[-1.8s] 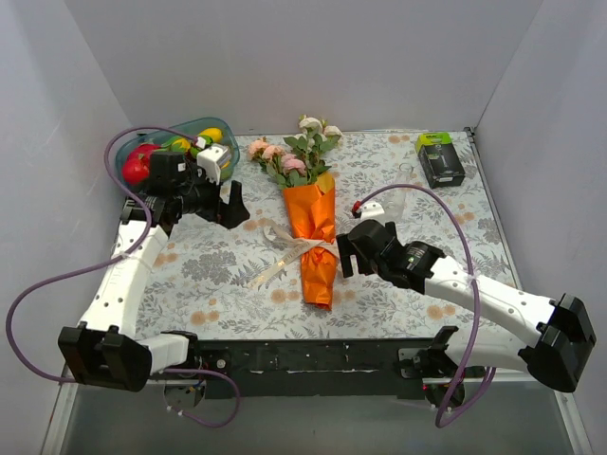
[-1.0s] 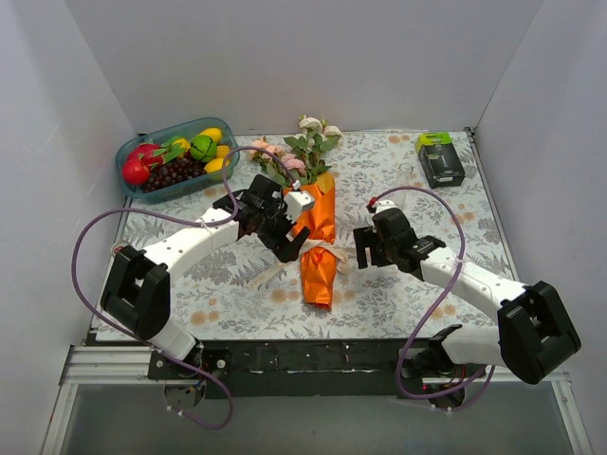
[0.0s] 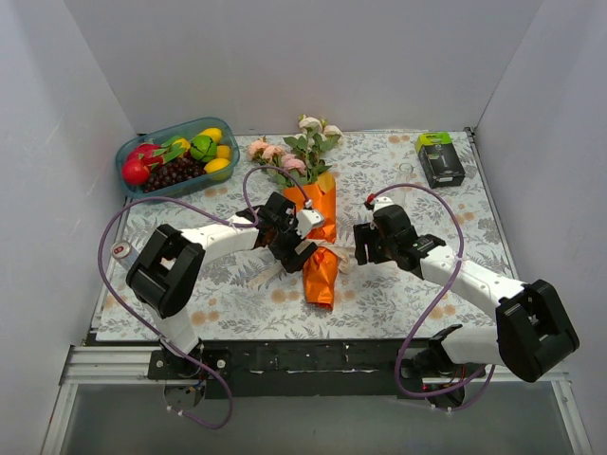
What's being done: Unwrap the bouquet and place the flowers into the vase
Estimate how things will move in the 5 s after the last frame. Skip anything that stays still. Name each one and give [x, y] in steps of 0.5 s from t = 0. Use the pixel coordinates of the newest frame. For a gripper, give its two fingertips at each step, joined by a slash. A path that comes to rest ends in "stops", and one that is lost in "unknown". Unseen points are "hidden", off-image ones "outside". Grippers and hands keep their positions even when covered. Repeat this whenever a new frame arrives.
cream ribbon: [300, 255] [300, 255] [301, 255] [302, 255] [309, 250] [309, 242] [308, 254] [327, 260] [327, 261] [336, 262] [337, 263]
robot's left gripper: [285, 247]/[302, 269] [294, 257]/[295, 259] [288, 260]/[288, 261] [288, 259]/[288, 260] [282, 245]/[282, 245] [228, 216]/[229, 217] [198, 212]/[199, 212] [175, 190]/[209, 198] [186, 174]/[220, 181] [187, 181]/[221, 186] [185, 188]/[219, 193]
robot's right gripper: [356, 255]/[377, 250] [350, 257]/[373, 251] [347, 251]/[371, 243] [353, 254]/[357, 253] [365, 243]/[365, 243] [390, 249]/[390, 249] [438, 248]/[438, 248] [459, 242]/[483, 255] [358, 221]/[390, 217] [294, 260]/[313, 246] [296, 249]/[307, 242]

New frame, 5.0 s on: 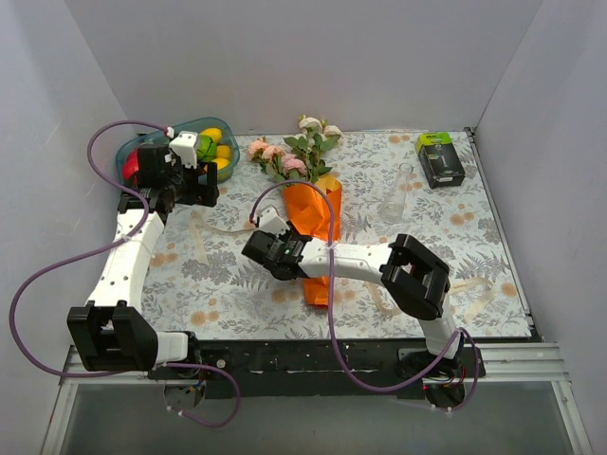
orange wrapping paper: [316, 237] [314, 237] [315, 237] [315, 237] [315, 236] [315, 235] [316, 235] [316, 237] [321, 244] [330, 254] [334, 260]
robot's right gripper: [296, 249]/[305, 243] [300, 249]/[300, 249] [297, 215]/[297, 215] [307, 249]/[326, 239] [297, 302]/[308, 282] [299, 299]/[304, 284] [299, 287]/[299, 287] [317, 263]/[317, 263] [345, 291]/[364, 287] [316, 237]/[340, 235] [329, 227]/[350, 226]

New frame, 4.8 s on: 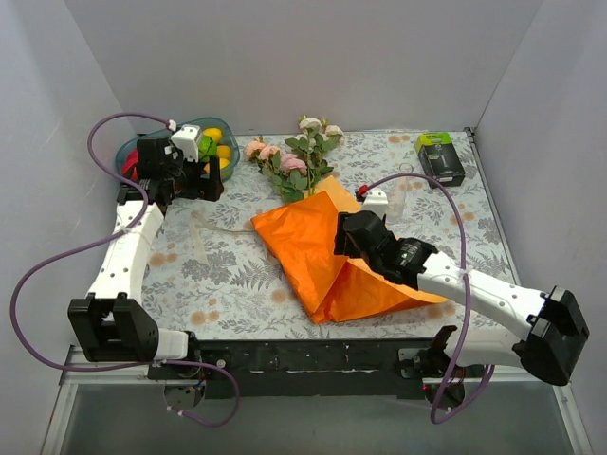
orange wrapping paper: [334, 260] [335, 260] [335, 260] [336, 260] [334, 259] [326, 258] [320, 260] [314, 262] [308, 264] stops
robot's left gripper: [190, 183]/[223, 188] [188, 183]/[221, 188] [188, 185]/[221, 190] [189, 189]/[222, 194] [188, 189]/[221, 194] [183, 186]/[217, 190] [159, 160]/[196, 160] [160, 163]/[197, 164] [166, 168]/[202, 171] [169, 184]/[204, 189] [168, 185]/[203, 190]
robot's right gripper: [335, 238]/[358, 238] [330, 232]/[349, 230] [333, 236]/[351, 234] [340, 232]/[355, 230] [338, 237]/[338, 237] [279, 241]/[279, 241] [228, 281]/[234, 275] [224, 276]/[244, 254] [282, 245]/[304, 232] [305, 232]/[321, 227] [299, 252]/[313, 245]

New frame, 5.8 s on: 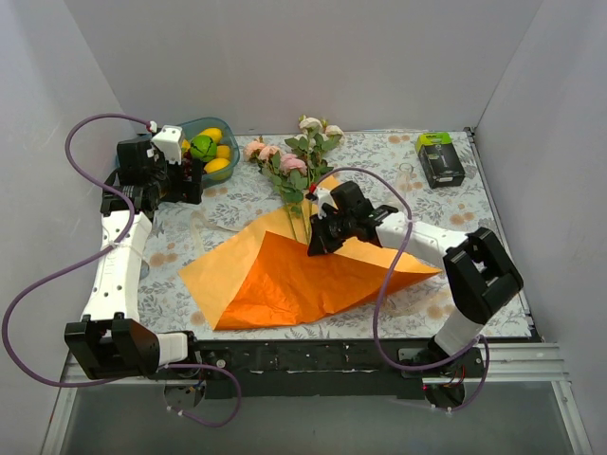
orange wrapping paper: [308, 264] [308, 264] [311, 269] [314, 278] [319, 296] [321, 302] stops
pink rose stem: [302, 210] [302, 210] [302, 210] [302, 210] [302, 210] [302, 210] [301, 209] [300, 206] [299, 202] [314, 184] [361, 138]
robot's left gripper: [166, 184]/[202, 189] [166, 184]/[202, 188] [166, 182]/[202, 185] [166, 180]/[202, 184] [166, 179]/[202, 183] [172, 193]/[206, 196] [178, 194]/[212, 197] [188, 198]/[220, 200] [188, 198]/[219, 200] [210, 199]/[239, 202] [260, 199]/[287, 201]
robot's right gripper: [308, 252]/[308, 252] [319, 272]/[319, 272] [325, 327]/[329, 315] [335, 355]/[338, 336] [290, 273]/[305, 255] [304, 219]/[312, 214] [304, 208]/[308, 206] [301, 208]/[309, 204] [304, 215]/[305, 215] [301, 180]/[301, 180] [359, 101]/[359, 101]

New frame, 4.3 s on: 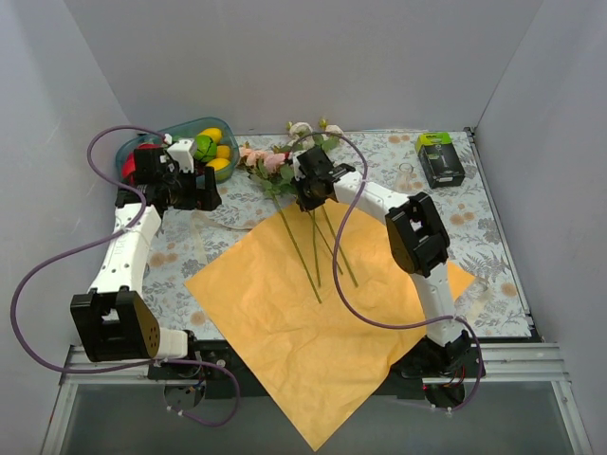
pink rose stem: [298, 200] [345, 154] [392, 109] [438, 63] [446, 69] [439, 75] [429, 91] [420, 108] [419, 120] stops
peach rose stem: [279, 209] [281, 207] [284, 205] [286, 204] [285, 202] [290, 185] [297, 125] [293, 87] [289, 78] [307, 55] [340, 33]
white rose stem: [319, 192] [319, 192] [319, 192] [319, 192] [330, 193] [353, 194] stops
white rose stem with bud: [321, 190] [321, 190] [321, 190] [321, 190] [330, 190] [358, 191] stops
robot's left gripper: [191, 198]/[222, 200] [248, 194]/[275, 197] [277, 205]/[304, 207] [284, 201]/[303, 204] [291, 202]/[293, 202] [292, 189]/[294, 189] [301, 147]/[303, 147] [288, 96]/[290, 97] [295, 95]/[296, 97] [309, 61]/[310, 63] [350, 33]/[351, 35]
robot's right gripper: [303, 208]/[303, 208] [338, 115]/[338, 115] [378, 97]/[378, 97] [428, 77]/[428, 77] [437, 84]/[437, 84] [429, 90]/[429, 90] [418, 114]/[418, 114] [407, 131]/[410, 130] [398, 149]/[415, 147] [401, 152]/[422, 149] [342, 212]/[357, 209]

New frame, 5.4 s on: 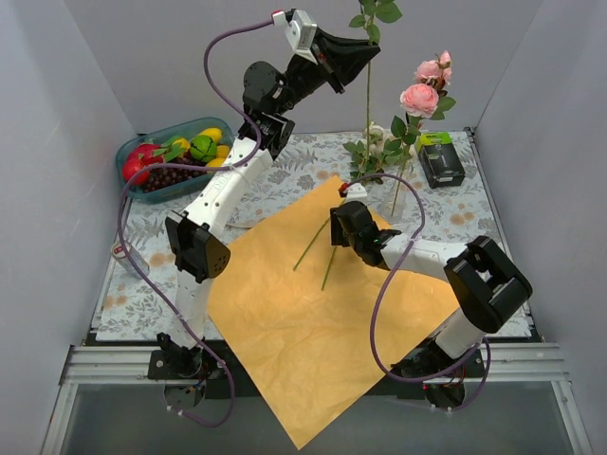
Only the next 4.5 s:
peach rose stem: [371, 40] [372, 44] [376, 46] [384, 45] [390, 50] [391, 58] [393, 66] stops
white rose stem with bud: [358, 191] [358, 191] [358, 191] [358, 191] [358, 191] [358, 191] [358, 191] [358, 191] [353, 189] [347, 188]
robot's left gripper: [376, 43]/[377, 44] [378, 49]/[379, 51] [380, 49]/[381, 51] [391, 47]/[392, 49] [396, 52]/[397, 54] [399, 70]/[400, 71] stops
robot's right gripper: [334, 231]/[349, 229] [330, 233]/[339, 233] [333, 236]/[336, 236] [334, 238]/[335, 238] [334, 238]/[334, 238] [331, 241]/[331, 241] [330, 241]/[330, 241] [326, 220]/[338, 219] [333, 222]/[343, 222] [337, 223]/[337, 223]

